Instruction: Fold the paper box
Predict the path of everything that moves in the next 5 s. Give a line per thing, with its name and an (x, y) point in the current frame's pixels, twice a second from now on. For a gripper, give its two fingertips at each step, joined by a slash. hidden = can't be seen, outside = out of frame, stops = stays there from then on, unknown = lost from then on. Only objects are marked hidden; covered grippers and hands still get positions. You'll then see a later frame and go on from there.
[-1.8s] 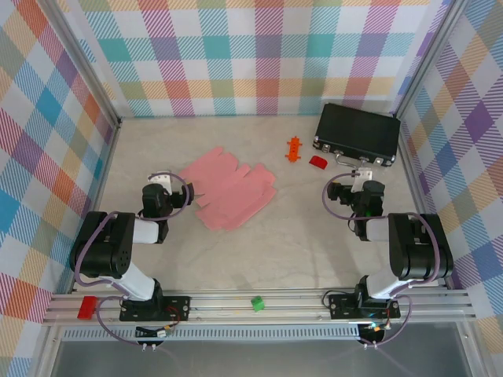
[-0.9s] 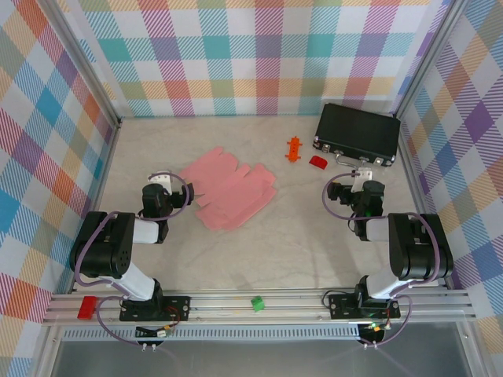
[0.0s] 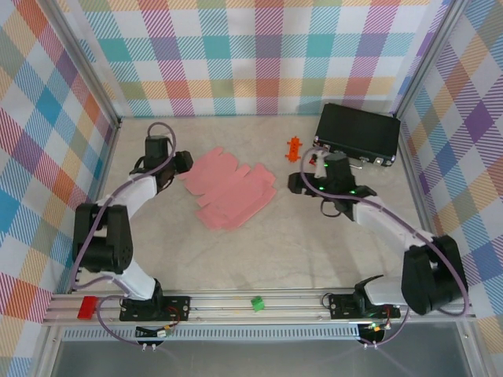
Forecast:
pink paper box blank: (229, 188) (229, 188) (226, 190) (225, 194) (224, 195) (223, 196) (224, 197) (233, 201) stops
robot's left gripper: (180, 161)/(188, 158) (203, 166)/(203, 166) (203, 174)/(203, 174) (195, 201)/(195, 201) (205, 207)/(209, 205) (205, 193)/(205, 193) (205, 209)/(205, 209) (229, 221)/(229, 221) (242, 207)/(245, 206) (210, 164)/(214, 162) (208, 158)/(215, 156)
robot's right gripper: (291, 180)/(311, 181) (247, 194)/(248, 194) (248, 206)/(248, 206) (250, 192)/(251, 192) (249, 183)/(250, 183) (253, 193)/(254, 193) (252, 192)/(253, 192) (249, 184)/(252, 183) (250, 178)/(254, 178) (246, 196)/(247, 196) (246, 208)/(248, 208)

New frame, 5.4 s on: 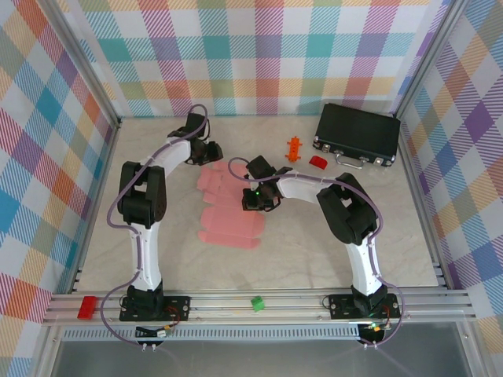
pink paper box blank: (237, 201) (237, 201) (237, 201) (238, 200) (240, 203) (244, 208) (248, 211) stops
robot's left gripper: (210, 159)/(218, 157) (213, 163)/(220, 161) (218, 165)/(224, 164) (229, 162)/(236, 161) (230, 167)/(238, 166) (222, 179)/(232, 178) (222, 181)/(227, 180) (233, 205)/(233, 205) (235, 213)/(235, 213) stops
robot's right gripper: (246, 208)/(248, 208) (246, 208)/(248, 208) (246, 208)/(248, 208) (246, 208)/(247, 208) (246, 208)/(247, 208) (253, 216)/(255, 216) (257, 198)/(264, 197) (279, 176)/(288, 177) (276, 177)/(285, 178) (272, 178)/(279, 179) (260, 175)/(267, 176)

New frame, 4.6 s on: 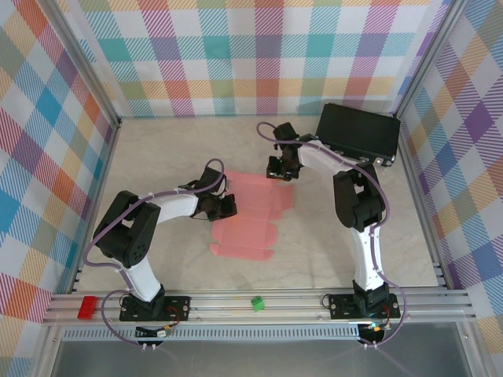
robot's left gripper: (234, 213)/(235, 213) (235, 212)/(235, 212) (238, 200)/(242, 200) (208, 200)/(221, 197) (206, 211)/(219, 207) (214, 210)/(224, 207) (218, 208)/(226, 206) (227, 209)/(233, 207) (226, 207)/(233, 206) (236, 196)/(238, 196) (244, 213)/(244, 213)
robot's right gripper: (270, 178)/(277, 179) (259, 176)/(266, 177) (264, 173)/(271, 174) (257, 197)/(263, 197) (252, 213)/(254, 213) (251, 217)/(252, 217) (250, 218)/(251, 217) (250, 218)/(251, 217) (252, 216)/(254, 216) (271, 204)/(275, 204) (276, 207)/(284, 209)

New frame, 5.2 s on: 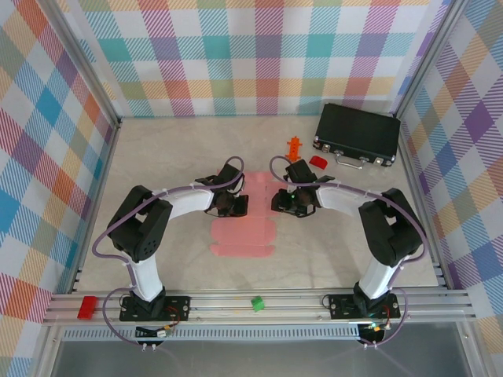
robot's left gripper: (244, 213)/(244, 213) (244, 213)/(244, 213) (244, 212)/(244, 212) (244, 212)/(244, 212) (244, 212)/(244, 212) (237, 203)/(240, 202) (226, 234)/(226, 234) (219, 231)/(219, 231) (221, 225)/(221, 225) stops
robot's right gripper: (274, 208)/(282, 210) (271, 211)/(278, 213) (265, 208)/(271, 210) (256, 208)/(262, 210) (260, 202)/(267, 203) (254, 178)/(259, 178) (255, 193)/(258, 193) (265, 206)/(269, 206) (262, 181)/(272, 179) (264, 174)/(272, 169) (267, 178)/(274, 172)

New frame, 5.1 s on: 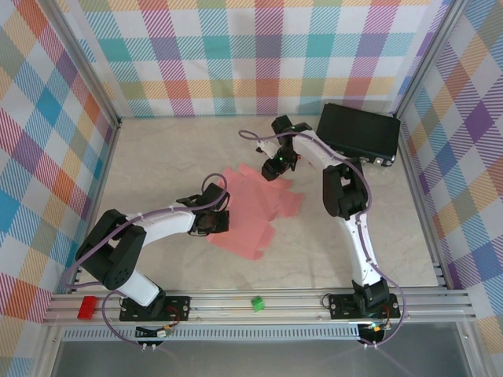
robot's right gripper: (267, 178)/(274, 172) (267, 182)/(274, 176) (269, 187)/(275, 182) (269, 182)/(273, 178) (269, 180)/(272, 176) (269, 180)/(273, 175) (270, 177)/(277, 170) (271, 181)/(277, 174) (272, 186)/(279, 179) (273, 188)/(277, 184) (273, 183)/(275, 182)

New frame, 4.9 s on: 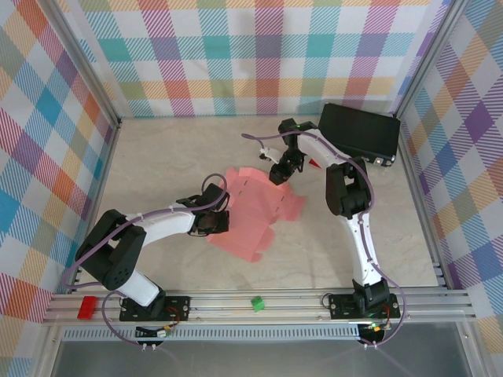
pink paper box blank: (252, 210) (251, 210) (256, 201) (257, 192) (257, 184) (251, 178) (248, 181) stops
robot's left gripper: (221, 226)/(221, 226) (222, 226)/(222, 226) (228, 219)/(228, 219) (234, 208)/(234, 208) (236, 201)/(236, 201) (220, 206)/(228, 203) (216, 210)/(221, 208) (217, 211)/(219, 210) (217, 211)/(219, 210) (202, 200)/(212, 196) (173, 179)/(184, 173)
robot's right gripper: (273, 184)/(275, 182) (273, 181)/(273, 180) (272, 172)/(272, 171) (269, 161)/(269, 161) (263, 157)/(263, 156) (259, 152)/(260, 151) (256, 156)/(256, 155) (253, 159)/(253, 157) stops

